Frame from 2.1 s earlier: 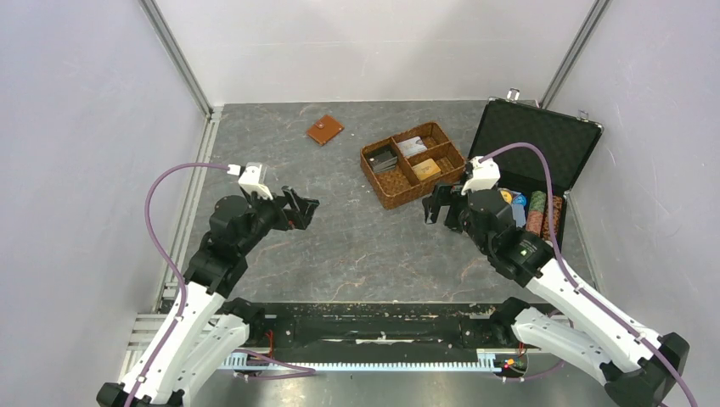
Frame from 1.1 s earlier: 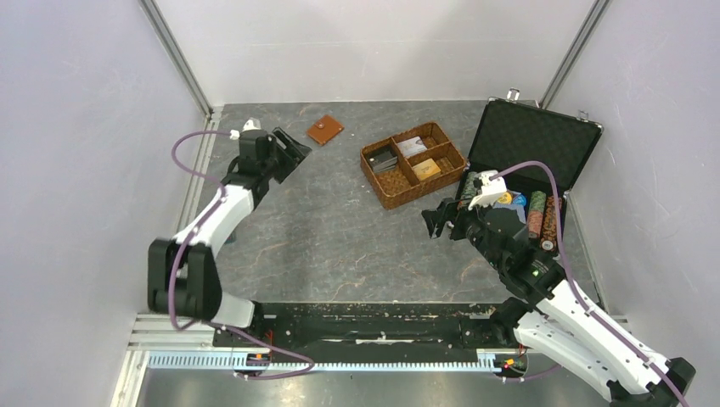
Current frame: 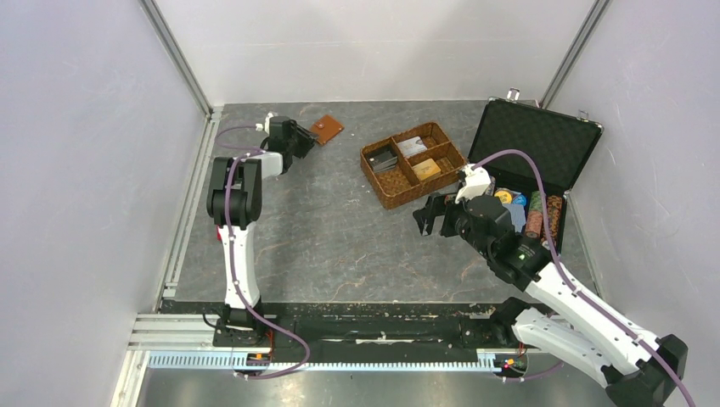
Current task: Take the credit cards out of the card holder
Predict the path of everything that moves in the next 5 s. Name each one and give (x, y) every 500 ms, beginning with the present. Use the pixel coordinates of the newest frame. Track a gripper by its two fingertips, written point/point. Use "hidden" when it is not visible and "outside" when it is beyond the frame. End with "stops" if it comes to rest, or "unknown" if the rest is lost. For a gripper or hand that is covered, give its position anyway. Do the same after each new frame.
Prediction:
brown leather card holder: (326, 129) (327, 128) (327, 129) (326, 168) (330, 215) (347, 253) (360, 268) stops
robot's left gripper: (313, 143)/(318, 136) (315, 138)/(316, 135) (314, 136)/(314, 136) (312, 172)/(312, 172) (314, 222)/(314, 222) (332, 260)/(332, 260) (344, 262)/(347, 261) (321, 238)/(335, 235) (301, 235)/(319, 231) (304, 242)/(321, 239) (309, 247)/(326, 243)
robot's right gripper: (415, 212)/(446, 207) (414, 211)/(445, 206) (417, 210)/(448, 205) (425, 211)/(456, 208) (428, 214)/(459, 210) (421, 216)/(449, 206) (394, 246)/(407, 233) (370, 275)/(378, 259) (364, 272)/(370, 257) (360, 272)/(365, 258) (370, 264)/(370, 264)

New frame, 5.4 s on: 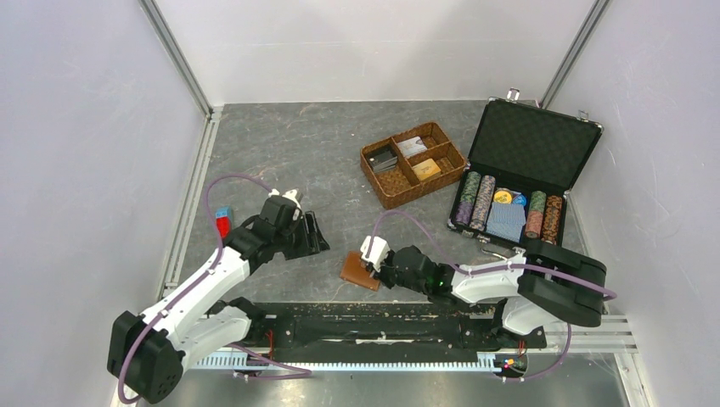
brown leather card holder: (362, 271) (365, 270) (371, 268) (376, 266) (380, 266) (380, 266) (380, 266) (377, 265) (376, 265) (365, 264) (366, 264)
robot's left gripper: (311, 251)/(328, 247) (311, 252)/(327, 247) (311, 253)/(328, 249) (314, 255)/(330, 250) (315, 257)/(331, 253) (315, 257)/(331, 253) (315, 257)/(331, 253) (315, 258)/(331, 253) (316, 258)/(332, 253) (316, 261)/(334, 255) (324, 256)/(342, 250)
robot's right gripper: (365, 268)/(368, 262) (353, 268)/(357, 257) (362, 265)/(365, 260) (371, 259)/(371, 259) (369, 251)/(375, 244) (371, 257)/(377, 253) (375, 257)/(383, 251) (378, 262)/(385, 255) (383, 259)/(383, 259) (374, 247)/(374, 247) (372, 243)/(372, 243)

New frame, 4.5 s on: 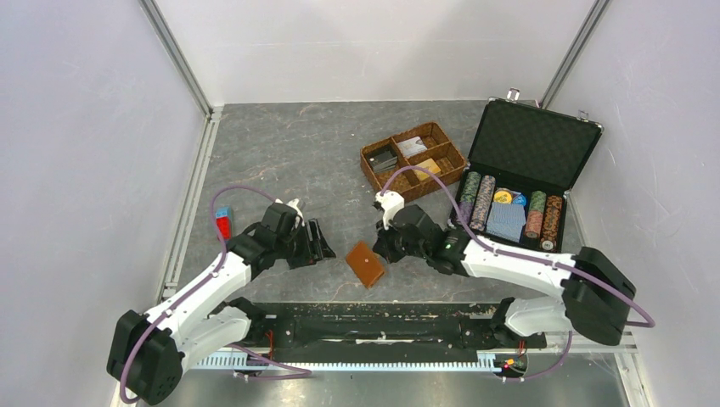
robot's left gripper: (316, 261)/(334, 255) (324, 256)/(342, 250) (324, 260)/(342, 254) (327, 263)/(344, 257) (332, 263)/(348, 256) (340, 260)/(354, 253) (345, 263)/(355, 258) (352, 263)/(361, 260) (348, 258)/(361, 254) (353, 256)/(355, 256) (356, 257)/(357, 256)
robot's right gripper: (375, 247)/(375, 247) (372, 243)/(372, 243) (397, 240)/(397, 240) (410, 253)/(410, 253) (412, 256)/(412, 256) (413, 258)/(413, 258) stops

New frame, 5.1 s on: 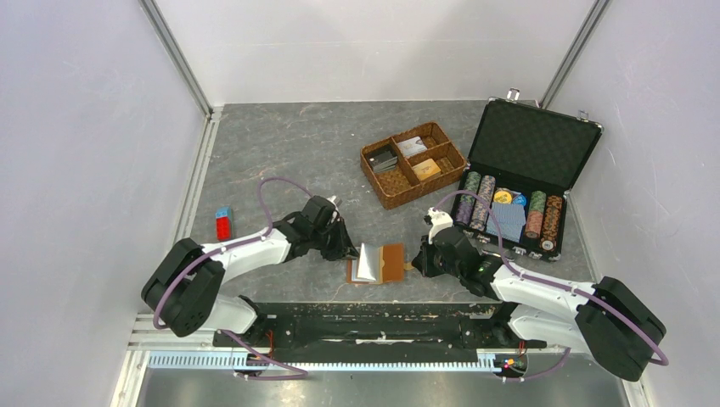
robot's left gripper: (357, 256)/(358, 256) (368, 257)/(370, 257) (383, 259)/(386, 258) (385, 259)/(388, 258) (379, 260)/(384, 259) (361, 259)/(371, 258) (343, 270)/(360, 268) (346, 270)/(362, 267) (354, 261)/(367, 259) (359, 263)/(367, 261) (363, 264)/(365, 264)
robot's right gripper: (413, 262)/(413, 262) (411, 260)/(415, 259) (404, 242)/(410, 240) (391, 254)/(392, 253) (396, 271)/(396, 271) stops

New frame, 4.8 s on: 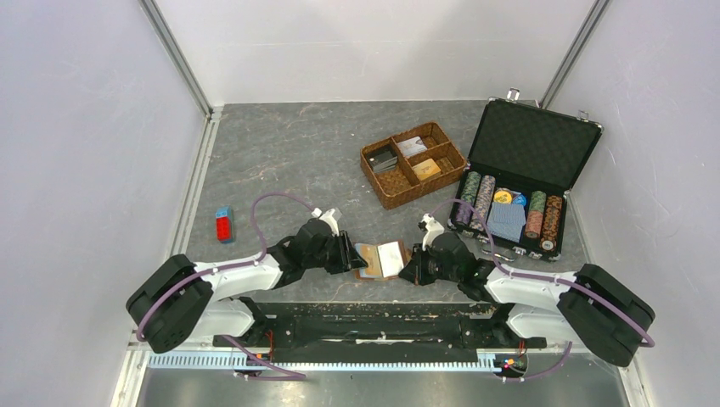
robot's right gripper: (399, 274)/(400, 274) (386, 260)/(388, 260) (380, 260)/(382, 259) (384, 270)/(386, 269) (383, 269)/(385, 269) (374, 262)/(376, 262) (376, 267)/(379, 266) (374, 267)/(378, 266) (378, 268)/(379, 268) (385, 267)/(385, 267) (394, 265)/(394, 265)

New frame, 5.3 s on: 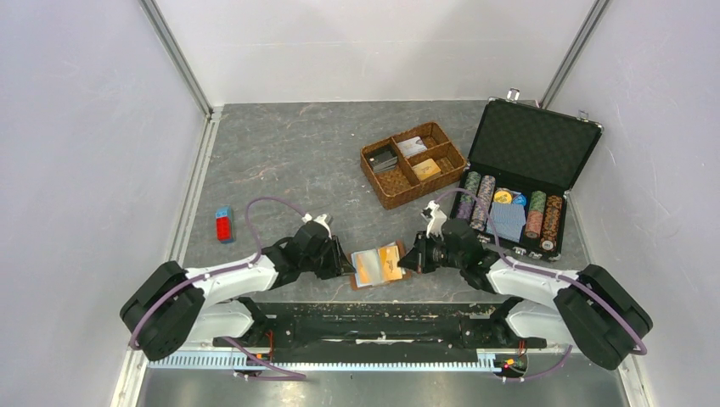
orange credit card: (389, 263) (388, 259) (386, 260) (383, 265) (378, 247) (376, 222) (380, 204) (403, 172) (431, 154) (432, 156) (429, 163)
robot's left gripper: (349, 271)/(354, 270) (353, 247)/(366, 245) (364, 246)/(376, 249) (376, 261)/(376, 261) (373, 241)/(373, 241) (364, 208)/(364, 208) (364, 206)/(364, 206) (350, 218)/(367, 212) (311, 223)/(341, 228) (287, 220)/(319, 227) (285, 220)/(317, 227)
robot's right gripper: (398, 263)/(398, 263) (396, 250)/(396, 250) (391, 263)/(391, 263) (390, 267)/(390, 267) (392, 233)/(400, 227) (391, 216)/(395, 215) (391, 214)/(391, 214) (420, 163)/(420, 163) (444, 158)/(444, 158) (445, 156)/(445, 156) (440, 162)/(440, 162)

